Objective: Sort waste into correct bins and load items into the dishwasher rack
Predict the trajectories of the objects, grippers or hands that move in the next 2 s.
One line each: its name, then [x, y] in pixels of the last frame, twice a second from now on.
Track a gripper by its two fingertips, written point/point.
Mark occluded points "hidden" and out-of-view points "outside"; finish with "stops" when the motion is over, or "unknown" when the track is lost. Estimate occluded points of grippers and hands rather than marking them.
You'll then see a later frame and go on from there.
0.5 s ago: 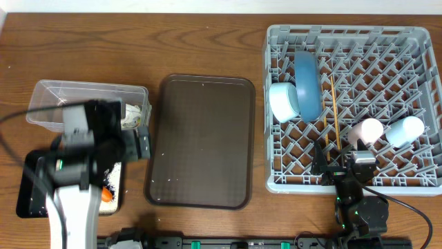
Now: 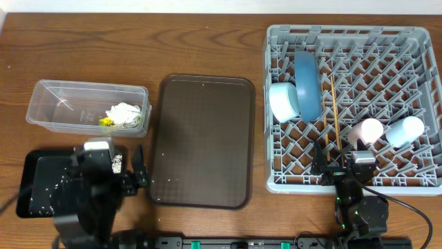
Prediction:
robot's left gripper: [99, 148]/[142, 146] [107, 152]/[147, 151] [118, 148]/[155, 148] stops

